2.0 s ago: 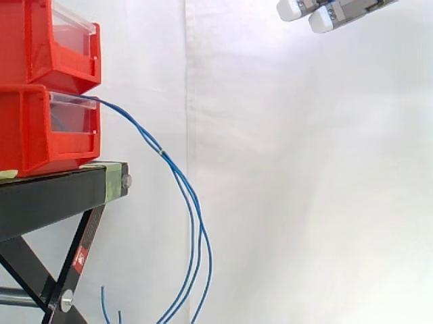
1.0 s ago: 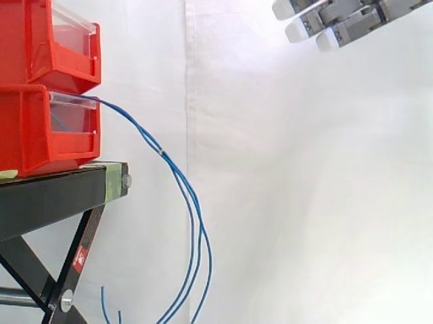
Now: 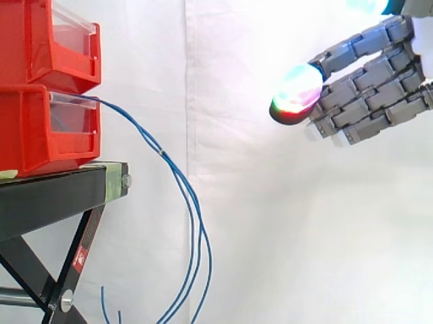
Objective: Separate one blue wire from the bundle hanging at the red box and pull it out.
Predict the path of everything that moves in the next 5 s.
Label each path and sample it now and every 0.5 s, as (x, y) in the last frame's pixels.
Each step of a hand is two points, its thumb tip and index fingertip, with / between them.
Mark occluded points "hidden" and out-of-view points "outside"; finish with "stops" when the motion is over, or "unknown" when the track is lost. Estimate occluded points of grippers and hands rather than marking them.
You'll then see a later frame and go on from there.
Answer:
five-fingered robot hand: (359, 5)/(291, 101) (340, 30)/(290, 111) (321, 55)/(290, 120) (302, 73)/(280, 127) (278, 99)/(263, 142) (247, 138)/(234, 170) (202, 163)/(198, 188) (174, 163)/(176, 187) (160, 149)/(165, 176) (149, 140)/(156, 167) (141, 140)/(152, 164)

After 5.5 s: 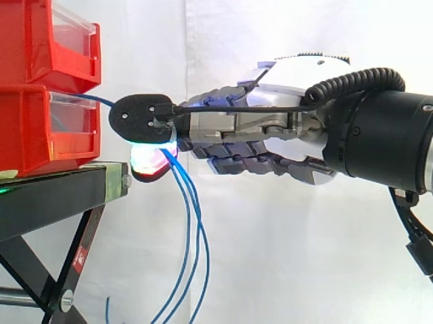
blue wire: (191, 193) (193, 193) (186, 194) (177, 196) (184, 194) (191, 193) (197, 190) (202, 187) (207, 183) (211, 181) (224, 176)
bundle of blue wires: (190, 195) (192, 195) (186, 196) (177, 198) (184, 196) (190, 195) (196, 192) (202, 189) (207, 186) (211, 184) (223, 179)
five-fingered robot hand: (134, 140)/(147, 161) (137, 138)/(147, 160) (139, 139)/(145, 163) (142, 152)/(142, 178) (145, 150)/(145, 175) (149, 149)/(148, 172) (153, 146)/(152, 169) (157, 143)/(156, 165) (161, 140)/(160, 162) (163, 136)/(162, 158) (168, 130)/(167, 150)

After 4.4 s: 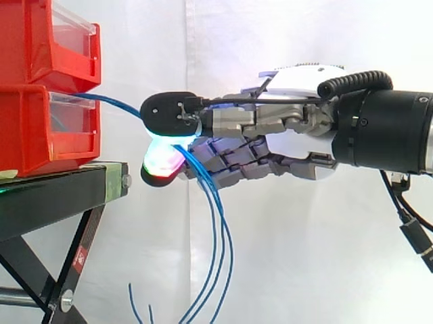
blue wire: (208, 182) (221, 177) (234, 165) (239, 159) (250, 150) (251, 148) (268, 140) (266, 145) (267, 141) (270, 141) (271, 144)
bundle of blue wires: (208, 185) (221, 180) (233, 168) (239, 162) (250, 153) (250, 151) (268, 142) (267, 146) (267, 143) (270, 144) (272, 146)
five-fingered robot hand: (162, 138)/(161, 159) (167, 131)/(166, 152) (171, 117)/(169, 137) (177, 113)/(175, 133) (183, 105)/(181, 126) (185, 95)/(181, 126) (184, 81)/(174, 118) (190, 92)/(178, 125) (194, 94)/(181, 122) (199, 96)/(184, 124) (198, 96)/(188, 128)

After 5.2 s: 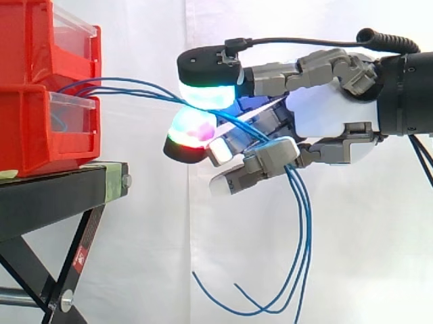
blue wire: (272, 144) (269, 140) (265, 136) (267, 134) (269, 132) (260, 131) (266, 132) (270, 133) (266, 132) (265, 136) (269, 137)
bundle of blue wires: (273, 146) (269, 143) (266, 140) (269, 138) (273, 137) (267, 136) (271, 137) (273, 138) (271, 137) (268, 141) (272, 141)
five-fingered robot hand: (198, 95)/(189, 130) (204, 103)/(188, 124) (210, 110)/(186, 119) (201, 64)/(187, 117) (201, 85)/(189, 120) (202, 93)/(189, 121) (202, 80)/(187, 119) (201, 80)/(187, 119) (201, 90)/(188, 120) (209, 114)/(185, 121) (210, 113)/(184, 121)

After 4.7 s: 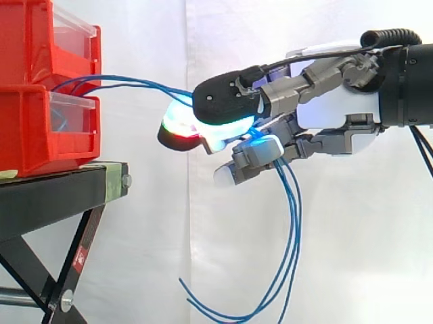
blue wire: (267, 140) (271, 135) (275, 131) (276, 130) (271, 131) (264, 132) (266, 127) (275, 111) (284, 96) (292, 87) (296, 93)
bundle of blue wires: (268, 144) (274, 139) (279, 134) (279, 133) (274, 135) (267, 136) (268, 130) (273, 113) (279, 95) (285, 85) (292, 93)
five-fingered robot hand: (214, 128)/(183, 120) (207, 104)/(186, 121) (201, 84)/(188, 121) (201, 82)/(190, 119) (201, 85)/(190, 120) (203, 94)/(190, 121) (207, 99)/(189, 117) (211, 84)/(196, 103) (215, 69)/(204, 89) (220, 64)/(212, 83) (228, 86)/(224, 100)

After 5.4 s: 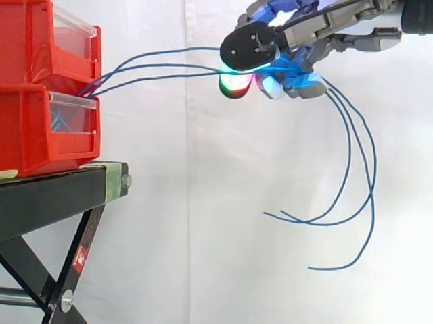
blue wire: (298, 69) (298, 55) (298, 55) (296, 56) (294, 57) (293, 60) (297, 69) (293, 69) (294, 63) (284, 101) (271, 150)
bundle of blue wires: (293, 70) (294, 57) (294, 57) (292, 57) (291, 58) (290, 61) (296, 71) (244, 157) (192, 193) (177, 197) (171, 197)
five-fingered robot hand: (237, 69)/(235, 80) (240, 59)/(238, 69) (241, 61)/(239, 70) (240, 58)/(239, 69) (239, 56)/(239, 69) (238, 57)/(238, 72) (244, 58)/(239, 78) (244, 53)/(238, 74) (244, 40)/(237, 65) (282, 95)/(273, 123) (328, 169)/(319, 197)

